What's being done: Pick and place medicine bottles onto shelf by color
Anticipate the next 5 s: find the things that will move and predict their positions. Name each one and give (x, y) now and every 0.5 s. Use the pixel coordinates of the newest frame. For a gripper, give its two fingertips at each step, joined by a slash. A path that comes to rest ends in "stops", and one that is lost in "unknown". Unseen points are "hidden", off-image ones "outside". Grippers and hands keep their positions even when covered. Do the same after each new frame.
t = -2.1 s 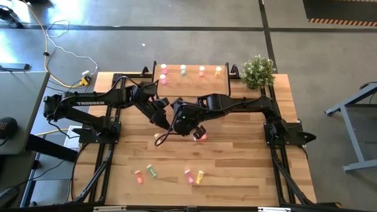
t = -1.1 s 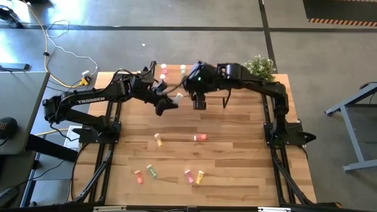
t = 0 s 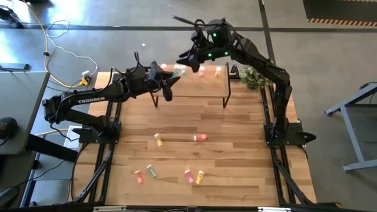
green medicine bottle: (177, 71) (175, 69) (174, 68) (173, 67) (173, 67) (177, 63) (190, 56) (200, 54) (198, 57) (195, 65) (195, 71)
robot's left gripper: (179, 73)/(180, 77) (176, 69)/(178, 71) (175, 68)/(178, 71) (175, 68)/(178, 71) (175, 68)/(178, 71) (175, 67)/(180, 74) (171, 64)/(177, 70) (170, 63)/(176, 70) (167, 61)/(173, 67) (158, 56)/(165, 62) (155, 55)/(163, 61)
robot's right gripper: (177, 62)/(180, 58) (175, 61)/(178, 55) (171, 66)/(174, 60) (171, 64)/(172, 61) (171, 65)/(173, 61) (173, 62)/(175, 59) (191, 50)/(193, 46) (198, 52)/(200, 49) (199, 52)/(201, 49) (191, 64)/(193, 61) (194, 74)/(195, 71)

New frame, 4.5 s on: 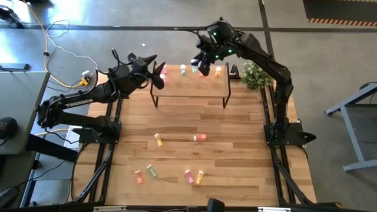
green medicine bottle: (194, 66) (195, 72) (194, 76) (187, 78) (182, 79) stops
robot's left gripper: (157, 56)/(165, 62) (155, 55)/(163, 61) (154, 54)/(162, 60) (154, 54)/(162, 60) (154, 55)/(162, 61) (154, 55)/(162, 61) (154, 55)/(162, 61) (154, 55)/(162, 61) (154, 55)/(162, 61) (155, 57)/(162, 63) (156, 74)/(163, 79)
robot's right gripper: (192, 65)/(193, 61) (195, 76)/(195, 73) (193, 74)/(194, 70) (184, 75)/(185, 71) (179, 80)/(180, 76) (180, 81)/(181, 77) (180, 82)/(181, 78) (180, 83)/(181, 77) (180, 81)/(182, 74) (180, 79)/(182, 73) (179, 73)/(181, 65)

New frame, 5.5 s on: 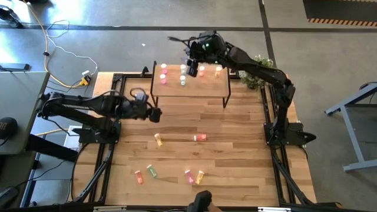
red medicine bottle: (139, 177) hidden hidden hidden hidden hidden hidden hidden hidden (160, 108) (168, 91)
robot's left gripper: (156, 111)/(162, 113) (147, 148)/(155, 148) (135, 167)/(144, 167) (133, 176)/(142, 176) (136, 179)/(145, 179) (136, 180)/(143, 180) (137, 181)/(141, 181) (146, 179)/(149, 180) (156, 152)/(159, 153) (161, 117)/(164, 119) (171, 91)/(173, 93)
robot's right gripper: (181, 59)/(184, 51) (190, 47)/(193, 40) (194, 56)/(197, 50) (195, 60)/(198, 54) (195, 61)/(198, 55) (195, 61)/(198, 55) (195, 62)/(198, 55) (195, 69)/(197, 62) (196, 65)/(198, 58) (194, 70)/(194, 62) (192, 72)/(190, 64)

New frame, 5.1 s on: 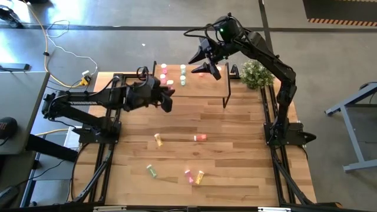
red medicine bottle: (170, 87) (174, 78) (175, 76) (175, 77) (175, 76) (177, 74) (196, 61) (219, 58) (211, 72) (213, 71) (208, 75)
robot's left gripper: (172, 88)/(175, 90) (177, 77)/(179, 80) (178, 77)/(180, 80) (178, 77)/(180, 80) (178, 76)/(180, 80) (177, 74)/(180, 81) (174, 70)/(179, 78) stops
robot's right gripper: (192, 72)/(189, 64) (185, 72)/(183, 64) (174, 76)/(173, 68) (172, 77)/(172, 70) (172, 76)/(172, 72) (174, 75)/(174, 70) (191, 63)/(192, 58) (215, 59)/(215, 54) (207, 72)/(208, 68) (210, 70)/(211, 67) (202, 77)/(204, 74)

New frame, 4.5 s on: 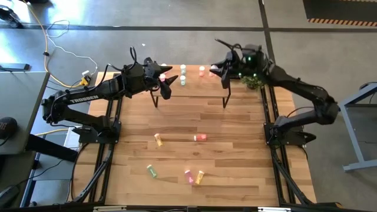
red medicine bottle: (213, 71) (208, 75) (204, 79) stops
robot's left gripper: (173, 68)/(178, 75) (173, 68)/(178, 76) (173, 68)/(178, 76) (173, 68)/(178, 76) (173, 68)/(178, 76) (173, 68)/(178, 76) (173, 68)/(178, 76) (173, 68)/(178, 76) (173, 68)/(178, 76) (173, 68)/(178, 76) (170, 75)/(175, 83)
robot's right gripper: (210, 70)/(211, 67) (202, 77)/(204, 74) (198, 80)/(200, 76) (199, 82)/(200, 78) (196, 76)/(197, 72) (197, 81)/(198, 77) (198, 82)/(199, 78) (198, 82)/(200, 78) (197, 83)/(200, 76) (196, 79)/(199, 73) (196, 77)/(200, 70)

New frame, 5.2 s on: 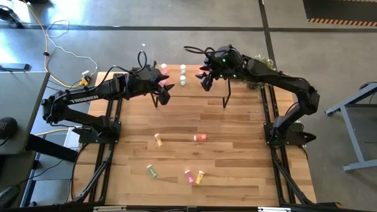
yellow medicine bottle: (158, 140) (158, 140) (158, 140) (158, 140) hidden hidden hidden hidden hidden (166, 122) (173, 115)
robot's left gripper: (169, 77)/(174, 84) (163, 86)/(169, 91) (152, 107)/(160, 110) (149, 126)/(158, 126) (153, 137)/(162, 136) (155, 143)/(163, 141) (154, 144)/(162, 143) (152, 141)/(159, 140) (154, 141)/(158, 141) (160, 133)/(163, 135) (172, 111)/(174, 114)
robot's right gripper: (195, 76)/(199, 70) (197, 91)/(202, 87) (199, 84)/(203, 78) (201, 81)/(205, 74) (201, 81)/(204, 73) (201, 80)/(204, 73) (201, 81)/(204, 74) (202, 81)/(205, 74) (202, 81)/(205, 74) (200, 89)/(203, 83) (195, 101)/(196, 96)

